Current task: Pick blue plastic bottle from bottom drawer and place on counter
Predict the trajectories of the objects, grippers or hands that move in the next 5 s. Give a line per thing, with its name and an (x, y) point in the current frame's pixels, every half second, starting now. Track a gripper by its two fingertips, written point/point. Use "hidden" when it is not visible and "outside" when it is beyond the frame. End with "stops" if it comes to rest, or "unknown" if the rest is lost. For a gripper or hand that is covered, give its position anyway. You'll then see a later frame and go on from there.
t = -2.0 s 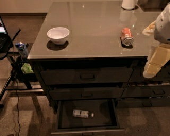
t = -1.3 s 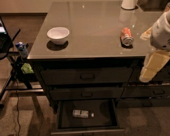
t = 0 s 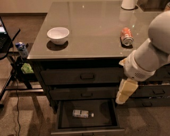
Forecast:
robot gripper: (119, 102)/(120, 63) (110, 107)/(113, 70) (101, 111)/(107, 78) (99, 115)/(105, 85) (96, 119)/(103, 91) (95, 120)/(103, 93) (93, 124)/(101, 99) (91, 123)/(99, 100) (91, 124)/(99, 101) (89, 123)/(99, 102) (87, 121)/(96, 103)

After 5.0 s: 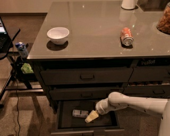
robot gripper: (87, 121)/(96, 103) (86, 122)/(95, 104) (84, 124)/(94, 107) (83, 124)/(93, 107) (80, 124)/(90, 108) (78, 123)/(88, 108) (78, 123)/(87, 108) (77, 122)/(87, 107) (77, 121)/(86, 106) (78, 120)/(86, 106) (78, 120)/(87, 106)

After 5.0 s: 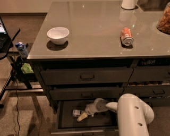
clear plastic bottle with blue-white label: (83, 114) (83, 114) (83, 114) (81, 113) (81, 113) (81, 113) (82, 113) (85, 114) (87, 116) (89, 116) (91, 116)
robot gripper: (78, 120)/(87, 106) (79, 120)/(86, 107) (79, 120)/(85, 108) (80, 118)/(84, 110) (80, 118)/(83, 110) (81, 118)/(84, 110) (82, 118)/(85, 110) (84, 119)/(88, 111) (86, 121)/(90, 113) (88, 121)/(92, 112) (89, 121)/(94, 112)

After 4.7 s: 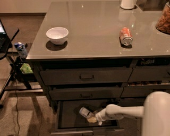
clear plastic bottle with blue-white label: (90, 116) (92, 116) (93, 116) (93, 113) (94, 110) (94, 109) (95, 104) (97, 101) (97, 100) (100, 95) (103, 89)
robot gripper: (88, 121)/(93, 112) (90, 121)/(95, 112) (91, 122)/(96, 112) (91, 119)/(97, 110) (92, 116)/(98, 106) (92, 115)/(98, 105) (92, 111)/(99, 101) (94, 107)/(100, 97) (94, 107)/(101, 96) (97, 101)/(104, 91) (100, 96)/(108, 85)

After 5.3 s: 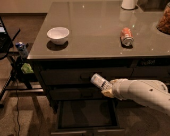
clear plastic bottle with blue-white label: (105, 86) (109, 81) (112, 76) (115, 72) (117, 70) (115, 61) (110, 47) (101, 39) (100, 36) (102, 33) (101, 32)
robot gripper: (102, 92)/(110, 82) (105, 88)/(113, 76) (108, 83)/(117, 71) (110, 79)/(120, 67) (113, 78)/(123, 65) (110, 69)/(120, 56) (105, 56)/(115, 43) (97, 48)/(106, 35) (96, 46)/(105, 33) (98, 42)/(106, 30) (98, 41)/(106, 29)

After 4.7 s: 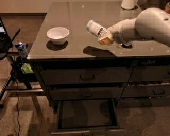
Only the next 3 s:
clear plastic bottle with blue-white label: (102, 32) (101, 32) (98, 35) (97, 37) stops
robot gripper: (99, 41)/(107, 29) (98, 40)/(105, 29) (96, 42)/(103, 31) (95, 44)/(101, 33) stops

